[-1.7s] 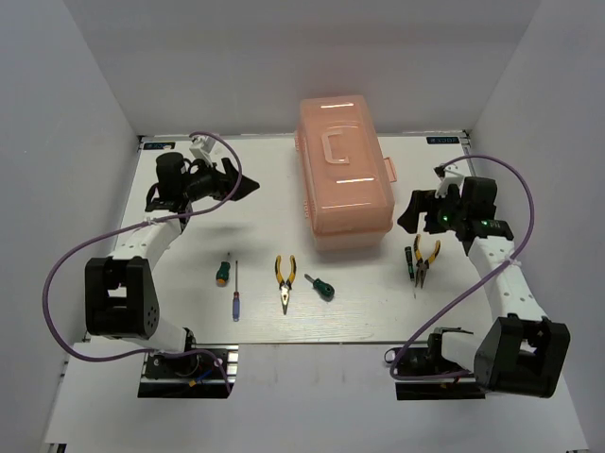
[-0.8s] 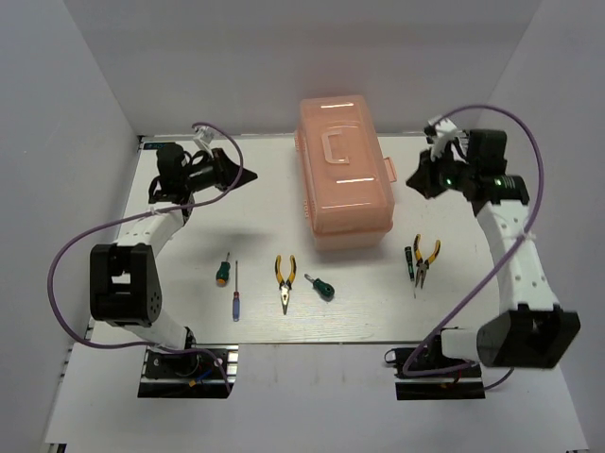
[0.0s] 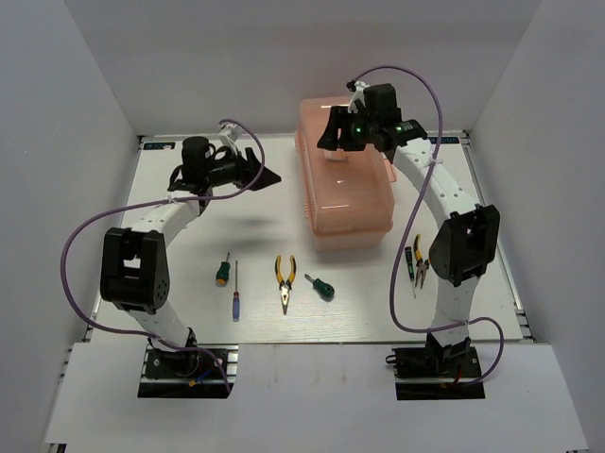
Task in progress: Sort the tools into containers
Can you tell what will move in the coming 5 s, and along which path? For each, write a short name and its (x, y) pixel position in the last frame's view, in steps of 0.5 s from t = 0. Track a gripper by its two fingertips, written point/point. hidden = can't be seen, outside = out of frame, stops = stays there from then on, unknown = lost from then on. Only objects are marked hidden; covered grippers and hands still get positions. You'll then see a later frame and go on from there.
pink plastic toolbox: (345, 173) (345, 173) (345, 173) (344, 175) (344, 175) (344, 175) (344, 173) (343, 172) (343, 172) (341, 170) (330, 164)
robot's left gripper: (269, 175)/(280, 178) (282, 167)/(293, 174) (291, 149)/(301, 159) (311, 146)/(322, 155) (321, 150)/(335, 156) (327, 149)/(341, 152) (329, 147)/(338, 147) (330, 146)/(336, 146) (331, 146)/(337, 145) (327, 144)/(332, 144) (279, 130)/(284, 129)
robot's right gripper: (319, 145)/(335, 145) (316, 144)/(332, 147) (324, 146)/(329, 148) (323, 146)/(327, 148) (325, 144)/(328, 146) (328, 138)/(336, 143) (389, 119)/(404, 122) (396, 159)/(409, 164) (385, 177)/(391, 181) (389, 177)/(390, 178) (394, 178)/(395, 179)

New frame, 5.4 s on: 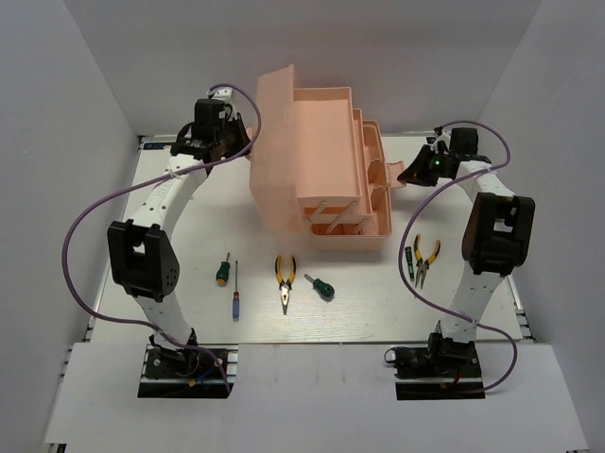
pink plastic toolbox: (320, 164) (316, 166) (314, 169) (317, 177) stops
yellow and black pliers: (424, 260) (424, 260) (424, 260) (424, 260) (424, 260) (424, 260) (425, 261) (429, 265) (424, 242) (402, 201) (366, 194)
robot's left gripper: (246, 146)/(251, 146) (230, 158)/(244, 156) (217, 169)/(239, 164) (149, 161)/(175, 149) (181, 178)/(195, 172) (201, 229)/(217, 223) (208, 226)/(226, 222) (248, 230)/(262, 233) (262, 252)/(279, 257) (263, 253)/(282, 258) (260, 284)/(277, 286)
robot's right gripper: (401, 179)/(402, 179) (403, 179)/(404, 180) (402, 179)/(403, 180) (408, 180)/(410, 181) (412, 181)/(434, 187) (437, 238)/(438, 238) (432, 255)/(443, 255) (436, 255)/(439, 255) (449, 226)/(452, 226) (401, 189)/(403, 190) (370, 176)/(379, 178)

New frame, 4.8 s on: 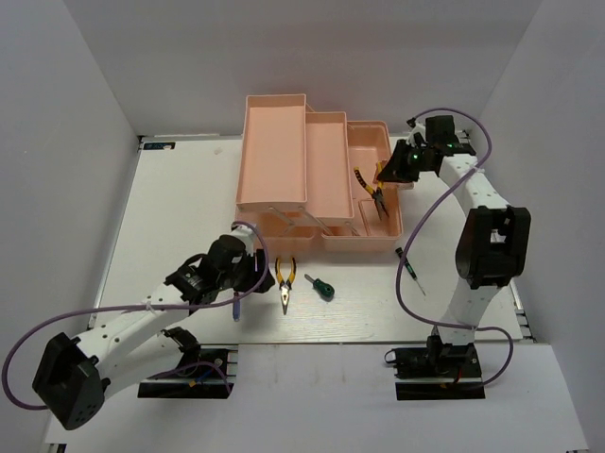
yellow and black pliers: (372, 189) (355, 201) (349, 199) (348, 198) (348, 198) (348, 198) (348, 198) (348, 198) hidden hidden (348, 198)
yellow and black pliers: (285, 281) (285, 281) (285, 281) (285, 281) (289, 282) (295, 283) (325, 281) (373, 238) (389, 204) (380, 214) (382, 209)
stubby green screwdriver: (321, 288) (321, 288) (321, 288) (321, 288) (323, 289) (329, 294) stops
robot's left gripper: (256, 278)/(274, 280) (265, 282)/(284, 285) (263, 283)/(280, 283) (272, 275)/(286, 275) (277, 275)/(286, 275) (284, 280)/(288, 280) (320, 278)/(324, 280) (363, 237)/(368, 239) (383, 191)/(388, 192) (380, 174)/(403, 180) (322, 200)/(346, 210)
robot's right gripper: (379, 178)/(381, 179) (375, 177)/(386, 181) (385, 198)/(397, 201) (387, 204)/(398, 207) (397, 208)/(407, 212) (400, 203)/(415, 210) (411, 216)/(430, 220) (430, 245)/(430, 245) (416, 252)/(430, 251) (411, 260)/(425, 257) (406, 265)/(420, 259)

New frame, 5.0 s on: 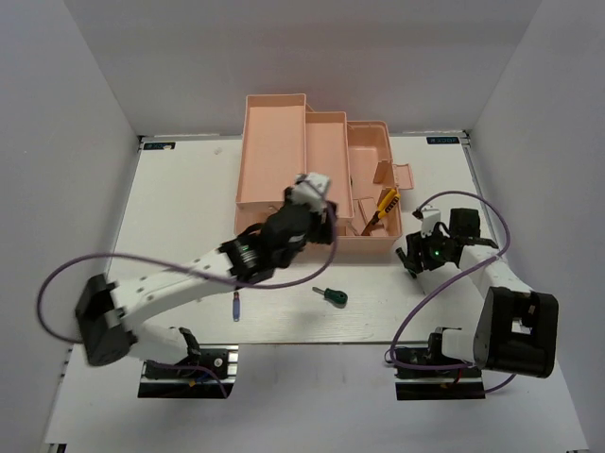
thin black and green screwdriver: (408, 267) (409, 267) (431, 268) (407, 231) (346, 167) (331, 181) (340, 182) (340, 182) (340, 182) hidden hidden
blue-handled screwdriver: (236, 296) (236, 296) hidden hidden hidden hidden hidden hidden (311, 236) (350, 178) hidden
robot's left gripper: (311, 205)/(335, 214) (243, 273)/(267, 275) (228, 294)/(253, 294) (222, 304)/(248, 304) (224, 308)/(249, 305) (228, 308)/(249, 306) (231, 309)/(246, 307) (241, 305)/(244, 305) (304, 255)/(307, 257) (338, 194)/(341, 196) (323, 184)/(344, 189)
robot's right gripper: (405, 265)/(419, 259) (405, 263)/(407, 262) (428, 272)/(430, 270) (401, 229)/(403, 227) (336, 154)/(338, 154) (329, 160)/(338, 161) (349, 181)/(359, 181) (355, 249)/(367, 231) (362, 278)/(362, 278) (364, 283)/(365, 279) (364, 285)/(371, 269)

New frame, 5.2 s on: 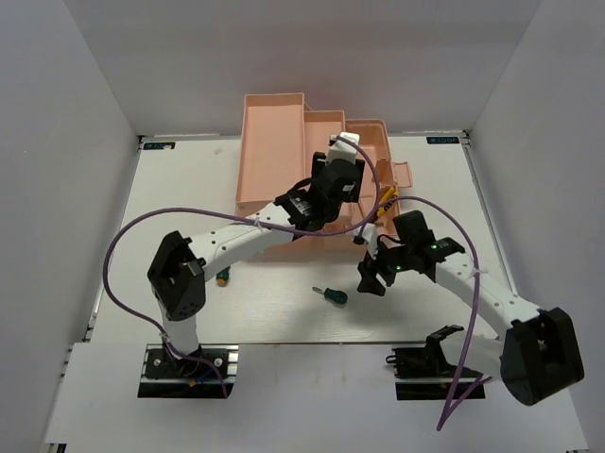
stubby green screwdriver: (333, 295) (331, 294) (330, 295) (314, 275) (283, 208) (276, 164) (287, 165) stops
stubby green screwdriver with orange cap: (223, 272) hidden hidden hidden hidden hidden hidden hidden hidden hidden (212, 235)
robot's left gripper: (328, 174)/(352, 179) (242, 210)/(271, 210) (205, 275)/(237, 268) (204, 285)/(235, 277) (208, 286)/(238, 277) (209, 283)/(238, 277) (210, 276)/(235, 270) (209, 275)/(232, 268) (213, 276)/(231, 271) (215, 272)/(227, 268) (208, 243)/(220, 238)
robot's right gripper: (357, 289)/(363, 271) (340, 304)/(344, 284) (334, 300)/(337, 289) (324, 290)/(323, 277) (284, 211)/(289, 198) (276, 179)/(286, 167) (309, 170)/(331, 151) (349, 193)/(371, 179) (356, 189)/(377, 178) (362, 200)/(382, 190) (370, 212)/(370, 212)

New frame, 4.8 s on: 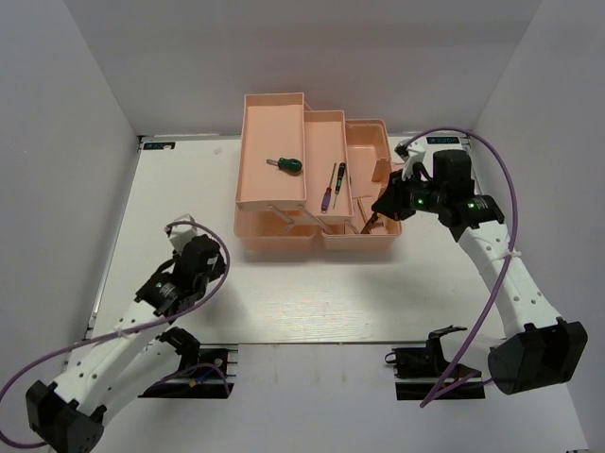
yellow and black pliers: (381, 208) (381, 208) (381, 208) (381, 208) (381, 208) (381, 208) (381, 208) (381, 208) (381, 208) (388, 204) (393, 203)
thin black and green screwdriver: (338, 182) (338, 182) (338, 182) (338, 182) (338, 182) (338, 181) (338, 180) (338, 180) (338, 180) (345, 179) (358, 177)
blue-handled screwdriver: (328, 192) (328, 192) (328, 192) (328, 192) (328, 192) (327, 190) (327, 190) (327, 190) (327, 190) (335, 189) (349, 186)
stubby green screwdriver: (287, 165) (287, 165) (287, 165) (289, 160) (289, 159) (289, 157) (289, 157) (289, 157) (289, 157) (297, 158) (319, 153)
stubby green screwdriver with orange cap: hidden (230, 217) (264, 183) (271, 178) (259, 182) (248, 182) (245, 182) (245, 181) (245, 181) (256, 185) (285, 182)
robot's left gripper: (207, 263)/(219, 257) (226, 196)/(239, 192) (263, 162)/(280, 159) (220, 169)/(247, 164) (191, 259)/(212, 243) (200, 282)/(217, 267) (207, 281)/(223, 265) (209, 279)/(225, 264) (229, 282)/(241, 272) (242, 272)/(253, 266) (245, 274)/(250, 272)
robot's right gripper: (372, 206)/(372, 206) (360, 244)/(365, 234) (354, 273)/(357, 253) (314, 264)/(313, 243) (274, 258)/(273, 235) (269, 253)/(268, 242) (256, 249)/(255, 227) (260, 244)/(259, 222) (263, 234)/(263, 234) (272, 235)/(272, 235) (283, 228)/(283, 228)

